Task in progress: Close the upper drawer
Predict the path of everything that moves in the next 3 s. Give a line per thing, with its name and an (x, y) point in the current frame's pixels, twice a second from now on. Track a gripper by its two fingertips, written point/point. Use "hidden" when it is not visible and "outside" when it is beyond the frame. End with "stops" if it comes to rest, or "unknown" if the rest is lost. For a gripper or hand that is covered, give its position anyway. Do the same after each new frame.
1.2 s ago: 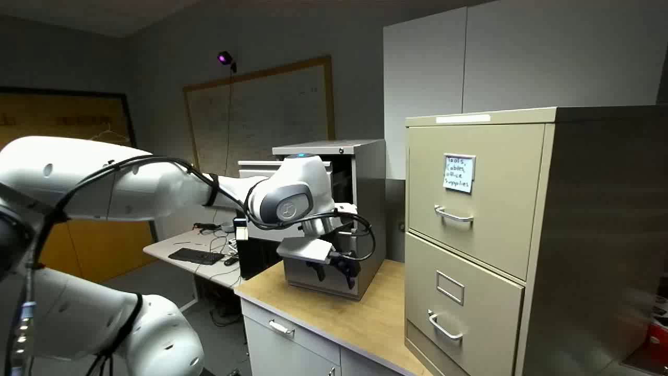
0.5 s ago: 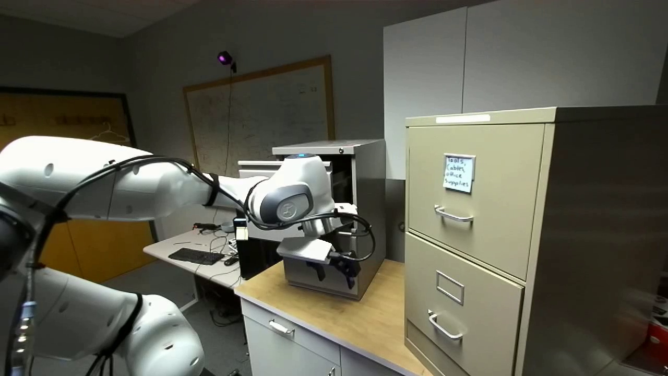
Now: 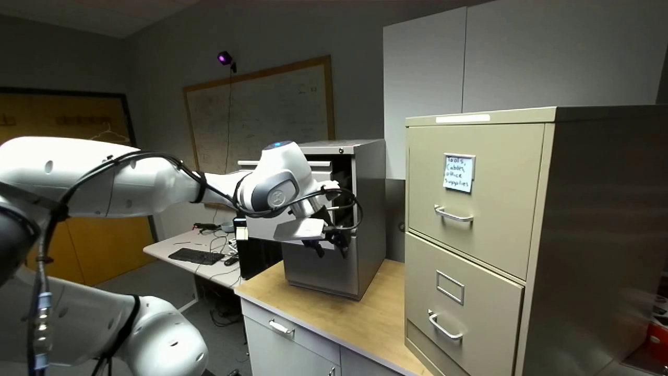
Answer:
gray metal cabinet drawer: (293, 203) (293, 203) (293, 203) (295, 202) (297, 201) (304, 197) (311, 194)
gripper: (346, 255)/(323, 255) (324, 212)/(318, 214) (310, 187)/(310, 187) (301, 180)/(301, 180) (301, 171)/(300, 171) (307, 166)/(306, 166) (315, 163)/(315, 163)

